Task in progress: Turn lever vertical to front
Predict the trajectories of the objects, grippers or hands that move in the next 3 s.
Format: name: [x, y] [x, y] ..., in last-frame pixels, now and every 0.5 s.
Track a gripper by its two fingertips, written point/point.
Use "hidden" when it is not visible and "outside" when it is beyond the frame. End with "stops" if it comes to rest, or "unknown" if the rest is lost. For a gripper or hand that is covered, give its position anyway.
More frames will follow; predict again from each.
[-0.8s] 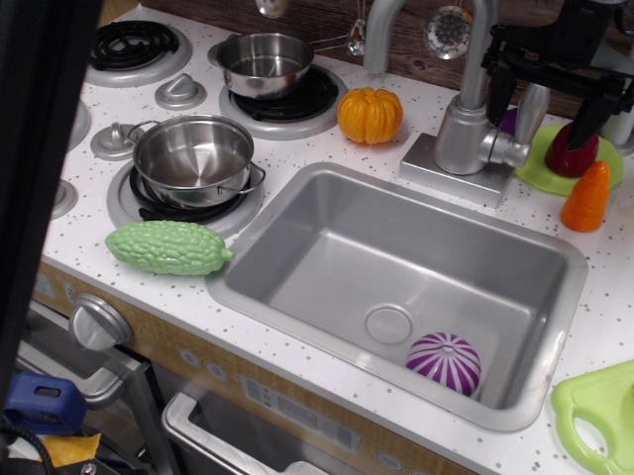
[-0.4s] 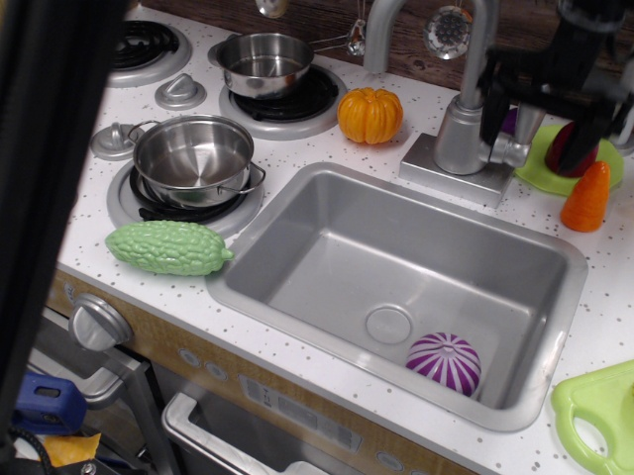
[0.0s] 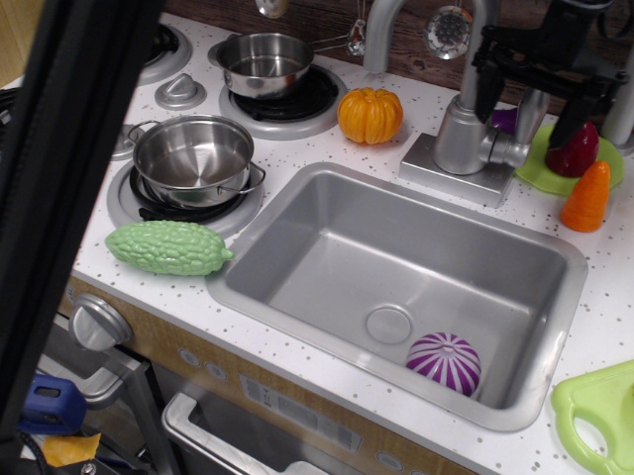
silver faucet lever: [523, 129] [523, 129] [523, 129] [520, 134] [517, 140] [514, 147] [508, 162]
black robot gripper: [481, 121]/[555, 145] [489, 108]/[558, 138] [497, 96]/[562, 130] [498, 114]/[550, 139] [499, 131]/[538, 149] [498, 149]/[525, 159] [493, 164]/[509, 170]

